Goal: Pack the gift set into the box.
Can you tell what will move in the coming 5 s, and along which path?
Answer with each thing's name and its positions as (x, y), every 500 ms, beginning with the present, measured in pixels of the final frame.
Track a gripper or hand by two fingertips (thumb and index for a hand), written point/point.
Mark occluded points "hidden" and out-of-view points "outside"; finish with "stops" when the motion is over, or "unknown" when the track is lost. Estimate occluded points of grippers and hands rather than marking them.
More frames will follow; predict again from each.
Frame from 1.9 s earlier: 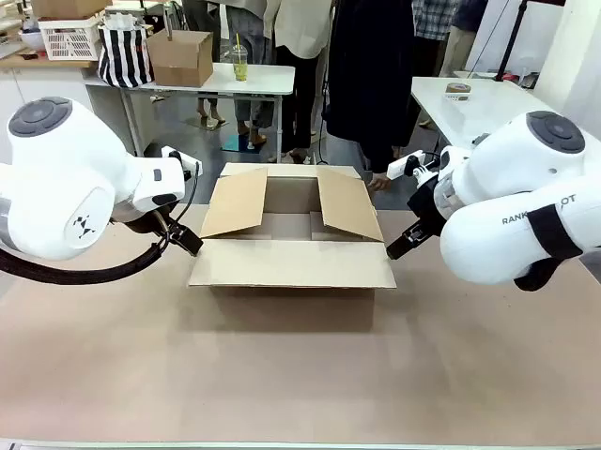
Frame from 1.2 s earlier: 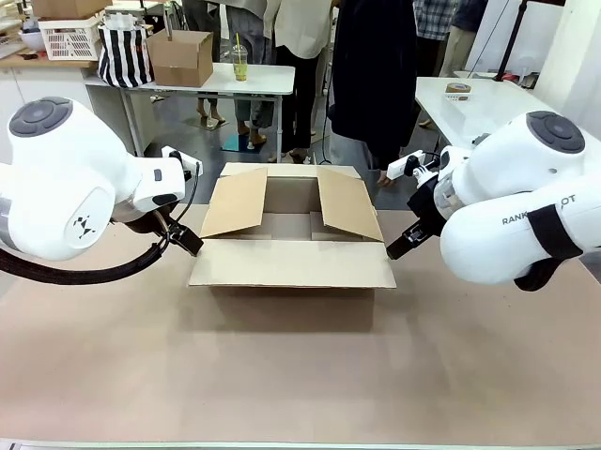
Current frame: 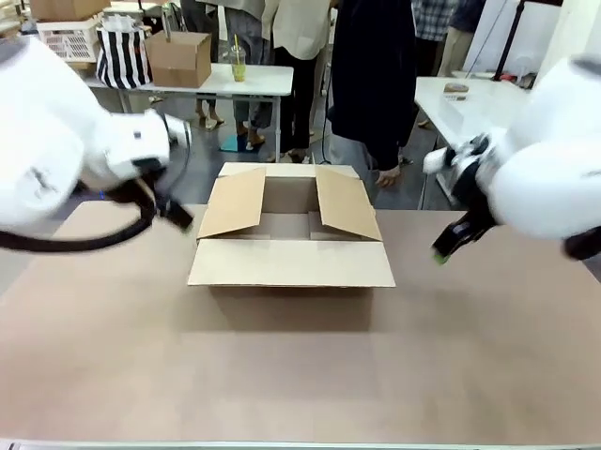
hand on the left: (393, 181)/(379, 186) (394, 181)/(379, 186) (394, 181)/(379, 186) (409, 168)/(397, 174) (434, 146)/(427, 156) (491, 130)/(485, 140) outside (510, 64)/(514, 69) outside outside (495, 142)/(489, 151)
robot's left gripper: (189, 233)/(155, 213) (198, 177)/(159, 158) (209, 172)/(171, 172) (153, 106)/(137, 151) (164, 116)/(144, 158) (185, 119)/(159, 158) (261, 142)/(220, 158) (266, 171)/(224, 170) (273, 204)/(234, 198) (256, 204)/(216, 194) (252, 187)/(211, 176)
robot's right gripper: (471, 241)/(438, 261) (464, 170)/(427, 180) (443, 167)/(417, 152) (447, 159)/(452, 105) (447, 167)/(448, 114) stops

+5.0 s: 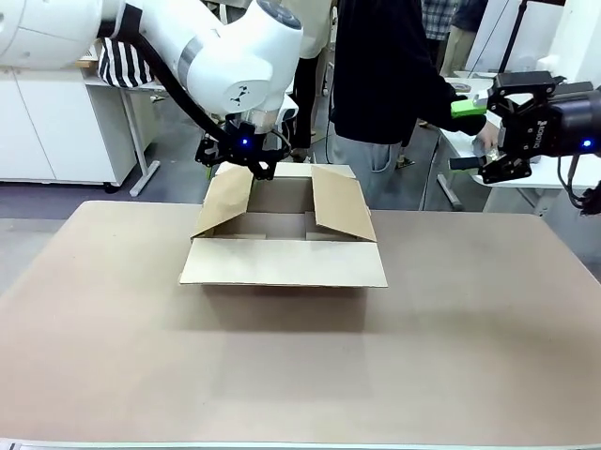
gift set in grey plastic basket: hidden hidden (488, 65) (472, 68) (472, 116) (472, 116) hidden hidden (475, 116) hidden hidden
hand on the left: (495, 142)/(489, 151) (497, 137)/(491, 146) (475, 61)/(482, 69) (480, 59)/(488, 67) outside outside outside outside (490, 108)/(488, 114) (516, 121)/(529, 122) (541, 134)/(569, 130)
hand on the right: outside outside (464, 51)/(471, 49) (448, 51)/(454, 46) outside outside outside outside outside outside outside
robot's left gripper: (252, 187)/(211, 176) (232, 161)/(188, 152) (195, 160)/(148, 161) (176, 176)/(132, 190) (167, 191)/(129, 212) (171, 198)/(138, 222) stops
robot's right gripper: (449, 165)/(451, 111) (449, 165)/(451, 111) (449, 165)/(451, 111) (449, 165)/(451, 111) (449, 165)/(451, 111) (449, 168)/(449, 115) (372, 189)/(342, 160) (352, 189)/(311, 186) (358, 186)/(316, 188) (371, 183)/(329, 188) (337, 190)/(296, 194)

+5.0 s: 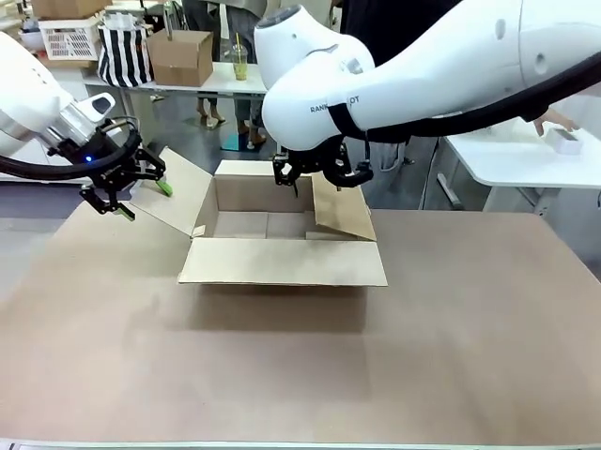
hand on the left: (541, 134)/(569, 130) outside outside outside outside outside outside outside (362, 168)/(358, 176) outside outside
robot's right gripper: (337, 190)/(296, 194) (347, 198)/(307, 206) (375, 169)/(334, 179) (413, 182)/(370, 190) (437, 194)/(393, 189) stops

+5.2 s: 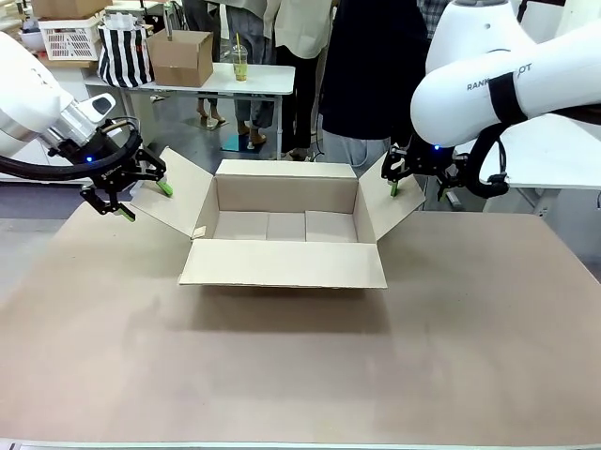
gift set in grey plastic basket: hidden (413, 137) (376, 132) (342, 154) (310, 182) (285, 207) (286, 218) stops
hand on the left: outside (410, 123)/(410, 131) (351, 124)/(347, 133) (300, 145)/(294, 153) (254, 171)/(246, 178) (220, 195)/(209, 200) (227, 200)/(216, 208) (231, 162)/(228, 172) (236, 124)/(240, 137) outside outside
hand on the right: outside outside (396, 110)/(406, 119) (378, 132)/(391, 142) (356, 161)/(373, 172) (338, 188)/(358, 199) (337, 199)/(355, 210) (339, 171)/(348, 180) (341, 143)/(340, 150) outside outside

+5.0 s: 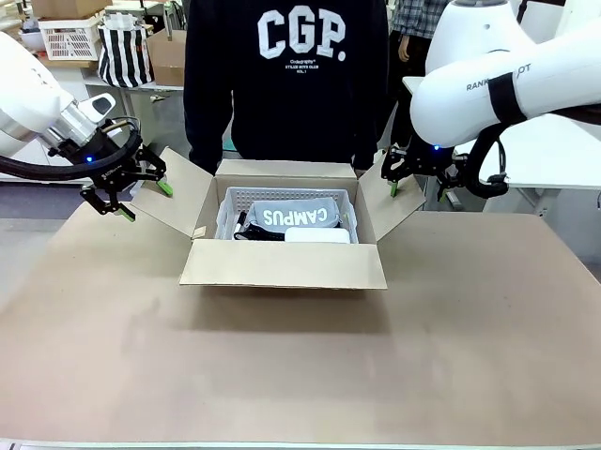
hand on the left: outside outside outside outside outside (214, 168)/(207, 183) (221, 157)/(214, 172) (227, 182)/(216, 189) (229, 184)/(208, 196) (217, 212)/(184, 244) (217, 199)/(210, 217)
hand on the right: outside outside (369, 199)/(373, 208) (368, 198)/(372, 208) (372, 198)/(374, 208) (372, 181)/(374, 191) (356, 168)/(361, 177) (343, 187)/(354, 193) (340, 187)/(358, 196) (321, 185)/(334, 201) (321, 185)/(335, 198)
robot's left gripper: (171, 195)/(136, 218) (173, 194)/(138, 218) (120, 122)/(115, 169) (81, 117)/(100, 168) (74, 108)/(93, 160) stops
robot's right gripper: (438, 199)/(394, 192) (427, 199)/(385, 189) (436, 156)/(411, 119) (441, 150)/(438, 96) (440, 142)/(435, 87) stops

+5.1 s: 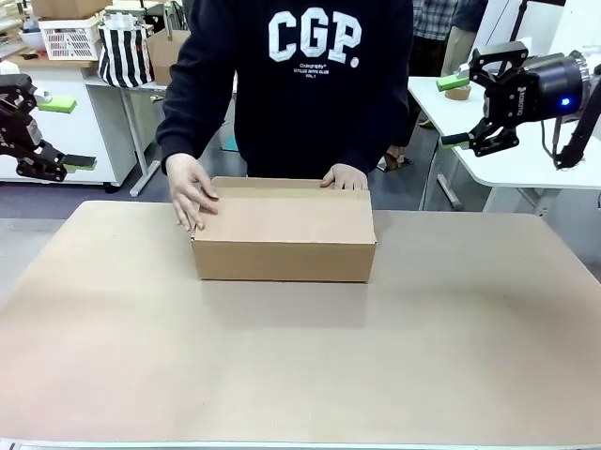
brown cardboard box: (284, 231) (284, 231) (286, 237) (289, 242) (288, 240) (285, 260) stops
hand on the left: (217, 197)/(215, 212) (247, 209)/(225, 235) (253, 202)/(220, 222) (254, 191)/(217, 201) (260, 187)/(232, 190) (262, 202)/(238, 206) stops
hand on the right: (321, 185)/(335, 198) (326, 181)/(332, 200) (319, 186)/(330, 204) (310, 190)/(327, 205) (305, 186)/(324, 195) (307, 202)/(327, 213) stops
robot's left gripper: (76, 110)/(94, 161) (76, 110)/(94, 161) (76, 110)/(94, 161) (76, 110)/(94, 161) (76, 110)/(94, 161) (76, 110)/(94, 161) (76, 110)/(94, 161) (76, 110)/(94, 161) (76, 110)/(94, 161) (99, 114)/(114, 153) (193, 156)/(203, 160)
robot's right gripper: (441, 142)/(436, 87) (441, 142)/(436, 87) (441, 142)/(436, 87) (441, 142)/(436, 87) (441, 142)/(436, 87) (441, 142)/(436, 87) (441, 142)/(436, 87) (441, 142)/(436, 87) (441, 142)/(436, 87) (421, 139)/(410, 97) (369, 123)/(348, 119)

